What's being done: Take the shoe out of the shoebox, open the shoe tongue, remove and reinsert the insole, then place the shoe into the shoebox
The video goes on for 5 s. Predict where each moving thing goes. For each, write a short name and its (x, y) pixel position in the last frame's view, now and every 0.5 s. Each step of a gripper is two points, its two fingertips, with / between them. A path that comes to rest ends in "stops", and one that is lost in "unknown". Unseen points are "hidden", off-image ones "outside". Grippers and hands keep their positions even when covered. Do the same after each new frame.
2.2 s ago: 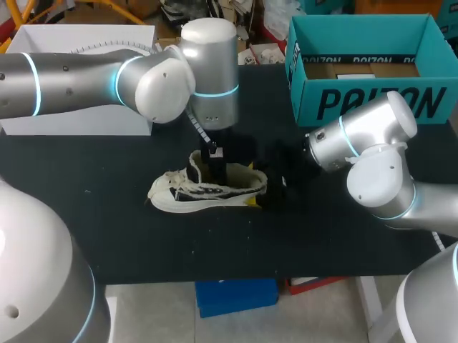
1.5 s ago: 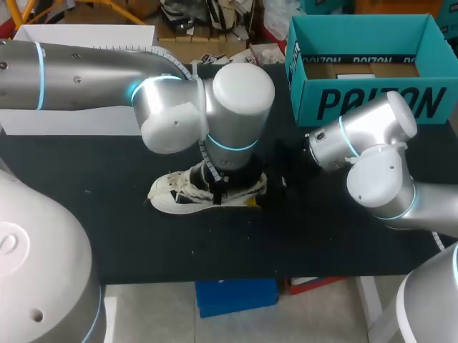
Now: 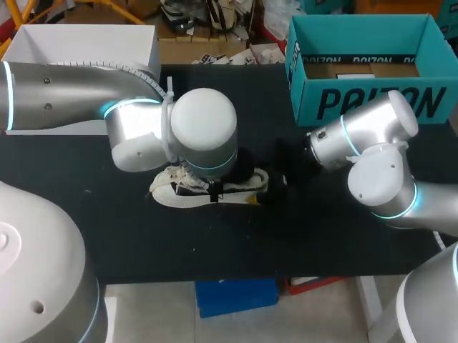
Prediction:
robot's left gripper: (219, 181)/(219, 182) (222, 179)/(222, 179) (224, 178)/(224, 178) (225, 172)/(225, 172) (224, 173)/(224, 173) (228, 168)/(228, 168) (228, 169)/(228, 169) (226, 173)/(226, 173) (223, 184)/(223, 184) (223, 192)/(223, 192) (222, 197)/(222, 197)

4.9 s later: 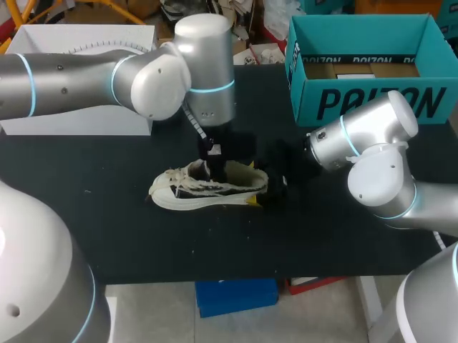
robot's left gripper: (224, 196)/(224, 196) (224, 195)/(224, 199) (222, 190)/(220, 202) (221, 187)/(221, 198) (218, 179)/(219, 188) (221, 187)/(221, 187) (220, 178)/(220, 179) (217, 177)/(217, 178) (227, 177)/(227, 187) (228, 181)/(229, 190) (240, 180)/(240, 189)

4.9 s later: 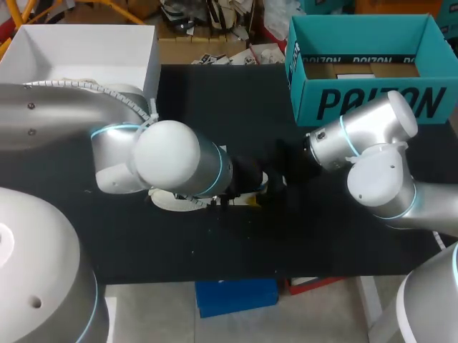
blue insole: (218, 185) (218, 186) (221, 185) (229, 173) (239, 149) (244, 118) (241, 105) (235, 103) (226, 94) stops
robot's left gripper: (239, 181)/(239, 189) (245, 179)/(246, 187) (248, 184)/(248, 186) (247, 174)/(247, 176) (255, 136)/(255, 137) (246, 83)/(245, 85) (240, 80)/(240, 81) (225, 70)/(224, 71) (211, 58)/(210, 59) stops
robot's right gripper: (245, 202)/(244, 178) (245, 202)/(244, 178) (245, 202)/(244, 178) (245, 202)/(244, 178) (245, 202)/(244, 178) (245, 202)/(244, 178) (245, 202)/(244, 178) (245, 202)/(244, 178) (245, 202)/(244, 178) (249, 204)/(247, 176) (259, 194)/(253, 167)

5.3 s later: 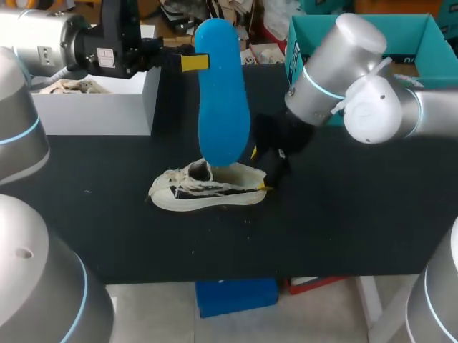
robot's right gripper: (259, 190)/(254, 163) (258, 193)/(254, 166) (257, 194)/(255, 165) (255, 191)/(253, 163) (249, 188)/(247, 158) (254, 193)/(254, 161) (256, 194)/(256, 163) (257, 195)/(256, 165) (254, 200)/(254, 171) (254, 200)/(253, 171) (263, 180)/(258, 150)

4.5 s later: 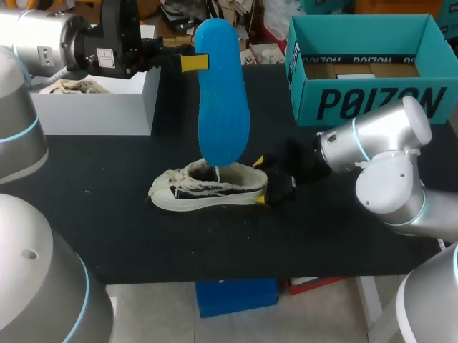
black and white canvas sneaker: (208, 186) (208, 185) (208, 185) (208, 185) (208, 185) (208, 185) (208, 184) (208, 183) (208, 178) (209, 170) (222, 143)
robot's right gripper: (254, 200)/(253, 171) (263, 180)/(258, 150) (259, 163)/(251, 136) (241, 161)/(233, 134) (229, 159)/(220, 132) (220, 165)/(212, 139) (219, 173)/(212, 149) (214, 171)/(211, 163) (212, 167)/(212, 166) (209, 159)/(209, 158) (233, 128)/(234, 127)

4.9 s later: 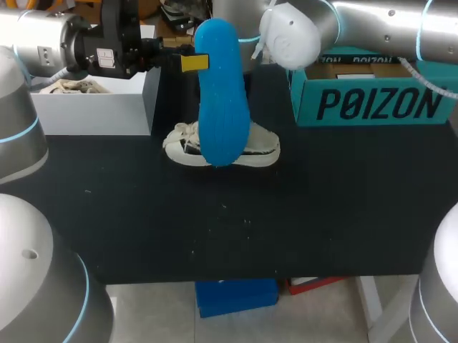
black and white canvas sneaker: (221, 143) (226, 142) (230, 142) (232, 145) (229, 152) stops
robot's right gripper: (229, 133)/(229, 131) (245, 126)/(246, 125) (245, 134)/(247, 133) (244, 139)/(245, 139) (238, 155)/(240, 155) (237, 156)/(239, 156) (239, 153)/(240, 153) (237, 156)/(238, 156) (231, 150)/(247, 150) (223, 136)/(258, 140) (230, 128)/(260, 136)

